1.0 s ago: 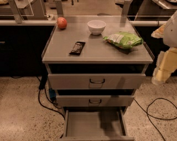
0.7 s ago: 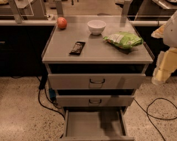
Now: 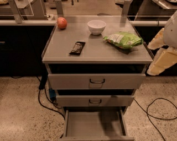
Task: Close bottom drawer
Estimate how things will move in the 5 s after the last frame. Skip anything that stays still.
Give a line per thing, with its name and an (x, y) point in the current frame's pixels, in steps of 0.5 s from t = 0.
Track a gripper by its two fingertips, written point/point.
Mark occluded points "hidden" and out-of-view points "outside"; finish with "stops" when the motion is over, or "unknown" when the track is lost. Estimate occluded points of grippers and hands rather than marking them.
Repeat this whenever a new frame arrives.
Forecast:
robot gripper: (149, 47)/(150, 73) (148, 54)/(149, 63) (147, 60)/(148, 63) (146, 65)/(147, 67) (143, 77)/(144, 80) (136, 97)/(137, 100) (131, 113)/(132, 115) (130, 115)/(131, 118) (128, 123)/(129, 125) (123, 129)/(125, 132) (120, 133)/(121, 136)

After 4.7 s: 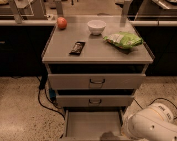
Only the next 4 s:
robot gripper: (122, 131)/(123, 134) (119, 134)/(121, 137) outside outside outside outside outside outside outside

